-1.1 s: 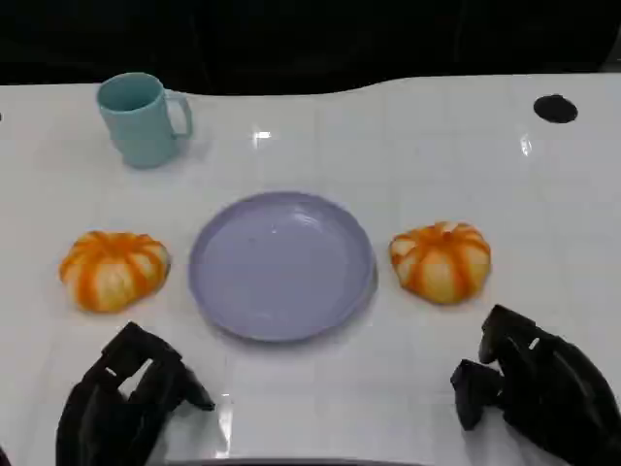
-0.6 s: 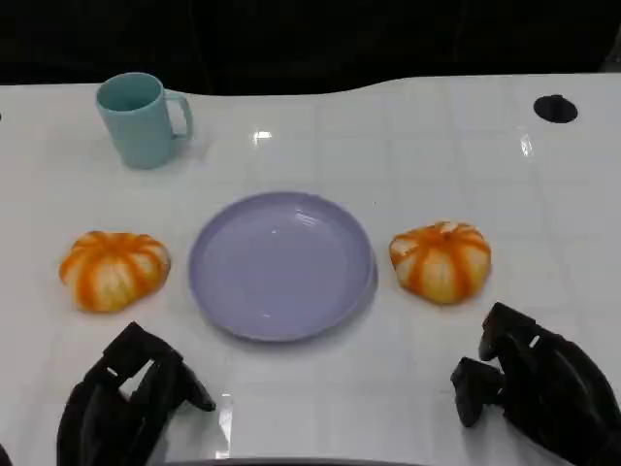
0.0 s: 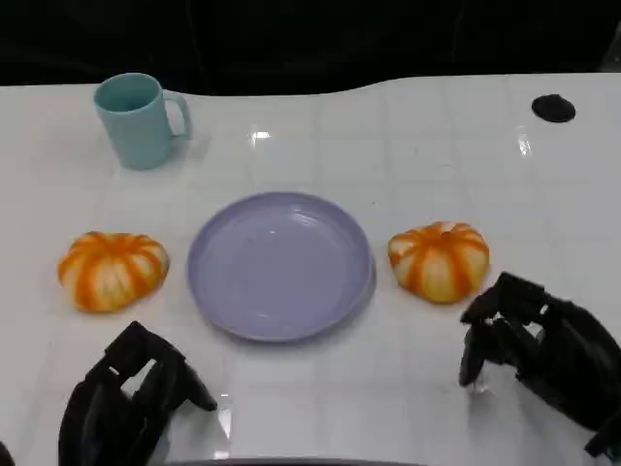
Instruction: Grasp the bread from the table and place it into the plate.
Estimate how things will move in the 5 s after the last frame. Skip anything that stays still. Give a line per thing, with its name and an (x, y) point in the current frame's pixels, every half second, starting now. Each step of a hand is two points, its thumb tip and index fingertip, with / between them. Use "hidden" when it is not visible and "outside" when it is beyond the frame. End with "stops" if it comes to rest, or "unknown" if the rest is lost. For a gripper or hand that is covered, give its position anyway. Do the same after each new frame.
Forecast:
orange striped bread roll: (441, 262) (441, 262) (441, 262) (441, 262) (441, 262) (441, 263) (443, 265) (448, 249) (442, 225) (383, 200) (302, 222)
left black robot hand: (213, 408)/(186, 376) (214, 408)/(187, 376) (215, 406)/(188, 374) (217, 404)/(189, 373) (217, 405)/(190, 373) (216, 408)/(189, 376) (219, 410)/(191, 378) (221, 412)/(193, 379) stops
right black robot hand: (464, 383)/(463, 319) (481, 332)/(455, 253) (483, 329)/(451, 221) (481, 318)/(439, 216) (468, 313)/(426, 219) (459, 315)/(422, 231) (457, 307)/(426, 242) (452, 288)/(438, 227) (438, 266)/(438, 203) (382, 244)/(379, 179) (314, 265)/(295, 201)

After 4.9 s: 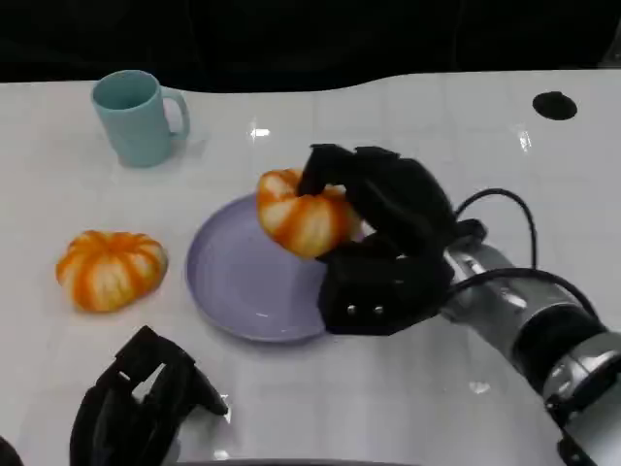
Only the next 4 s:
orange striped bread roll: (307, 214) (285, 254) (276, 274) (266, 277) stops
right black robot hand: (318, 256)/(301, 192) (301, 292)/(275, 231) (297, 301)/(263, 239) (292, 295)/(260, 216) (311, 282)/(280, 193) (372, 291)/(347, 220) (434, 352)/(435, 313) (453, 386)/(462, 334) (472, 421)/(488, 354)

